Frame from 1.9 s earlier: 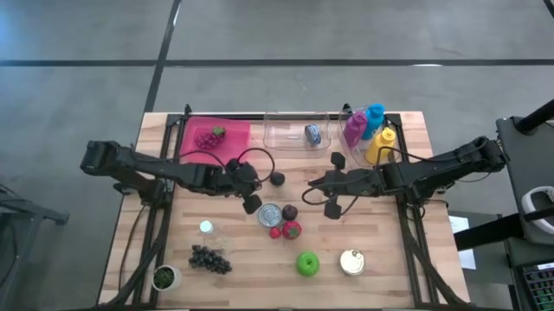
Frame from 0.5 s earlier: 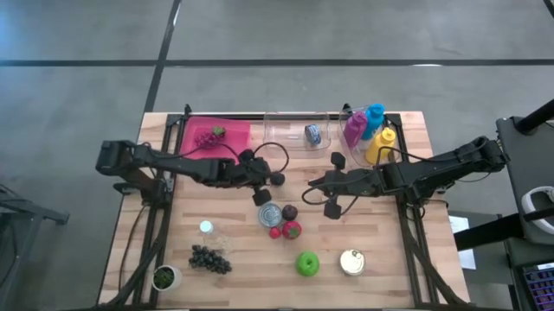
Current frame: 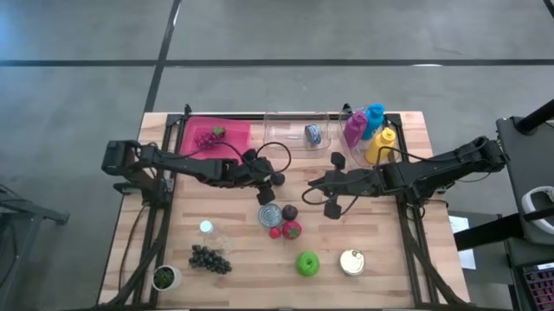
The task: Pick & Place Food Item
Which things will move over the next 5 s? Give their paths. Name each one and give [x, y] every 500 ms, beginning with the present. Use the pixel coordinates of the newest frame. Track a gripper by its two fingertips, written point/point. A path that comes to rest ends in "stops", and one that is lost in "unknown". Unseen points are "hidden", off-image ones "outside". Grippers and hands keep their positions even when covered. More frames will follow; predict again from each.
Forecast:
robot's left gripper: [272, 171]/[276, 180] [272, 169]/[279, 187] [274, 166]/[281, 186] [274, 166]/[281, 186] [274, 166]/[281, 186] [274, 167]/[280, 187] [276, 168]/[281, 185] [277, 171]/[281, 182] [277, 167]/[281, 178] [254, 147]/[262, 156] [229, 136]/[240, 141]

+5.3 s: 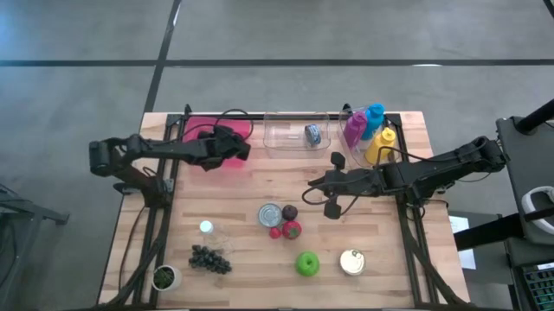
robot's left gripper: [224, 136]/[235, 139] [222, 137]/[238, 141] [219, 134]/[239, 141] [215, 130]/[233, 138] [205, 124]/[222, 134] [206, 139]/[216, 156] [198, 158]/[199, 176] [195, 184]/[186, 203] [205, 195]/[193, 213] [211, 207]/[195, 226] [222, 217]/[207, 234]

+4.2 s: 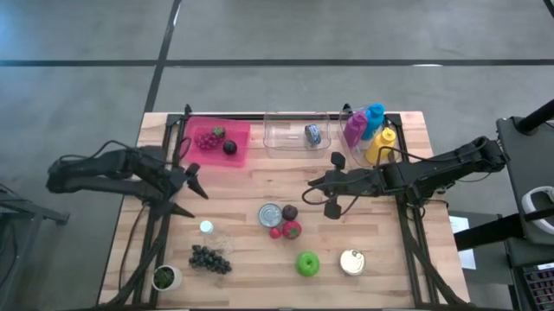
clear plastic bottle with white cap: [217, 240] [218, 240] [219, 240] [219, 240] [219, 240] [217, 241] [212, 243] [216, 238] [221, 234] [232, 216] [248, 190]
black grape bunch: [209, 260] [209, 260] [209, 260] [209, 260] [209, 260] [207, 263] [202, 270] stops
robot's left gripper: [208, 199]/[194, 218] [215, 212]/[199, 230] [224, 218]/[209, 235] [219, 229]/[203, 244] [223, 231]/[206, 247] [224, 231]/[210, 245] [222, 233]/[212, 243] [222, 233]/[214, 242] [226, 228]/[219, 237] [232, 206]/[227, 217] [242, 169]/[242, 180]

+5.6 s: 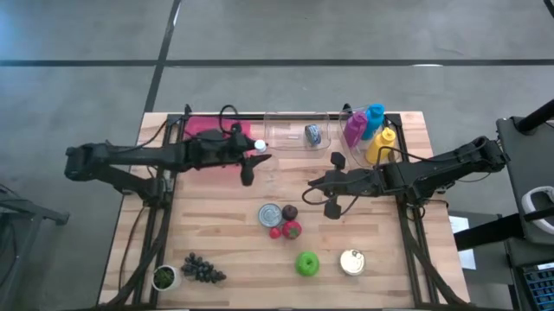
clear plastic bottle with white cap: [266, 164] [284, 168] stops
robot's left gripper: [268, 147]/[271, 156] [292, 149]/[294, 158] [296, 150]/[299, 159] [295, 146]/[300, 163] [293, 139]/[300, 162] [283, 126]/[290, 148] [256, 139]/[259, 152] [254, 168]/[254, 168] [252, 172]/[252, 172] [250, 183]/[250, 183] [250, 184]/[250, 184]

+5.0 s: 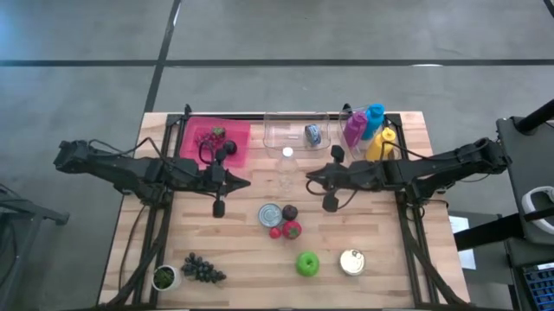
robot's right gripper: [306, 176]/[307, 175] [304, 179]/[307, 168] [300, 170]/[303, 157] [299, 170]/[302, 157] [299, 171]/[302, 157] [299, 171]/[302, 157] [299, 171]/[302, 157] [299, 171]/[302, 156] [299, 172]/[303, 154] stops

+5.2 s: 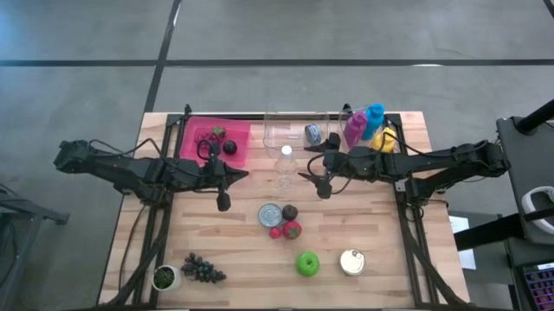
robot's right gripper: [298, 173]/[304, 150] [298, 168]/[305, 146] [293, 163]/[299, 142] [283, 167]/[288, 146] [277, 166]/[282, 145] stops

